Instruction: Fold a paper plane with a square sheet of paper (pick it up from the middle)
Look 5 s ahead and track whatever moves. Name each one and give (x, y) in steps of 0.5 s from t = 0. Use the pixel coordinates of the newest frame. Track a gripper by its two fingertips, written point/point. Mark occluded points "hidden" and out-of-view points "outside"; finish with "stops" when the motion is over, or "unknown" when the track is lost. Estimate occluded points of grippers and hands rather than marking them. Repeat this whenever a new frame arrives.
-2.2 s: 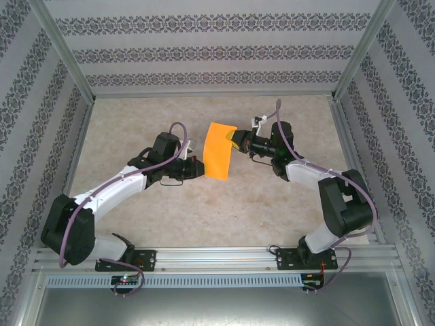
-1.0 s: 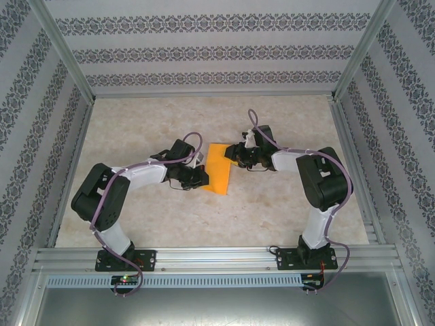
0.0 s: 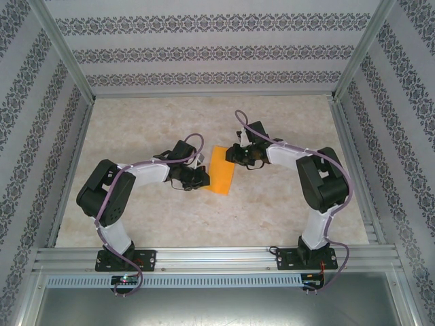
robot's left gripper: (210, 185)/(210, 185) (213, 180)/(214, 180) (218, 178)/(219, 178) (221, 181)/(223, 181) (223, 178)/(224, 178) (223, 177)/(224, 177) (224, 176)/(226, 175) (224, 177)/(226, 176) (225, 176)/(227, 176) stops
robot's right gripper: (227, 158)/(231, 159) (227, 161)/(230, 162) (227, 162)/(230, 163) (229, 166)/(233, 166) (228, 170)/(230, 170) (229, 172)/(230, 172) stops

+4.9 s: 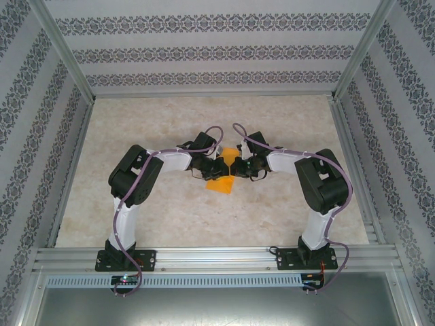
robot's left gripper: (227, 177)/(229, 176) (228, 175)/(234, 173) (229, 175)/(233, 173) (229, 175)/(230, 175) (229, 175)/(230, 175) (227, 176)/(228, 175) (227, 172)/(228, 172) (225, 173)/(226, 173) (221, 170)/(222, 170) (215, 165)/(216, 165) (221, 165)/(222, 164)
robot's right gripper: (231, 173)/(232, 174) (237, 168)/(238, 169) (242, 173)/(243, 173) (235, 174)/(235, 174) stops

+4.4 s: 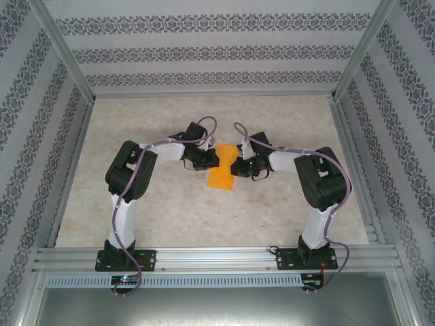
robot's left gripper: (217, 167)/(218, 166) (217, 164)/(219, 164) (225, 171)/(226, 171) stops
robot's right gripper: (232, 173)/(232, 173) (232, 173)/(232, 173) (233, 174)/(234, 174) (234, 170)/(235, 170) (225, 178)/(226, 178) (227, 184)/(227, 184) (229, 185)/(229, 185) (230, 189)/(230, 189) (233, 194)/(233, 194) (224, 179)/(224, 179) (227, 185)/(227, 185)

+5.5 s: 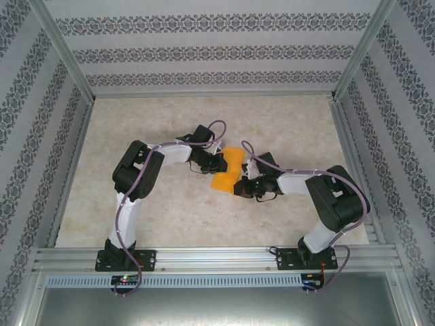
robot's right gripper: (233, 193)/(233, 193) (226, 178)/(226, 178) (230, 185)/(230, 185) (236, 194)/(236, 194) (226, 186)/(226, 186) (229, 188)/(229, 188) (231, 190)/(231, 190) (235, 195)/(235, 195) (235, 174)/(239, 176) (234, 173)/(240, 175) (230, 174)/(235, 176)

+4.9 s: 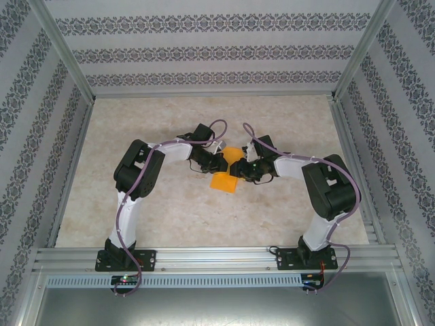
folded orange paper: (228, 170) (227, 169) (225, 166) (225, 157) (223, 158) (223, 156) (226, 152) (228, 149) (231, 145) stops
robot's left gripper: (226, 172)/(227, 172) (224, 171)/(229, 170) (214, 161)/(224, 159) (213, 167)/(222, 163) (216, 156)/(224, 151) (220, 154)/(226, 148) (225, 152)/(229, 145) (226, 152)/(230, 146) (227, 150)/(229, 148) stops
robot's right gripper: (230, 174)/(235, 176) (231, 176)/(232, 176) (227, 167)/(227, 167) (225, 157)/(225, 157) (227, 155)/(227, 155) (230, 153)/(230, 153) (231, 151)/(231, 151) (233, 153)/(233, 154) (233, 154)/(233, 154) (234, 154)/(235, 155) (239, 155)/(243, 162)

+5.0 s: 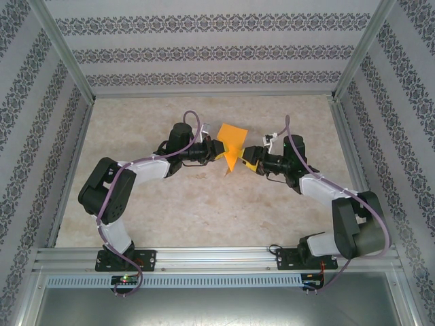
folded orange paper: (232, 145) (232, 145) (230, 148) (237, 147) (243, 152) (244, 158) (227, 172) stops
robot's left gripper: (228, 151)/(228, 150) (229, 149)/(229, 148) (229, 150)/(230, 148) (228, 153)/(231, 148) (222, 154)/(229, 148) (193, 175)/(202, 169) (185, 187)/(195, 182) (186, 189)/(195, 184) (204, 172)/(211, 170) (215, 175)/(221, 174) (214, 177)/(219, 175)
robot's right gripper: (239, 155)/(243, 161) (230, 157)/(234, 165) (230, 156)/(232, 160) (238, 160)/(238, 161) (262, 168)/(262, 168) (252, 177)/(254, 176) (219, 185)/(226, 182) (221, 178)/(232, 176) (238, 181)/(250, 182) (233, 181)/(244, 182) (231, 181)/(239, 183)

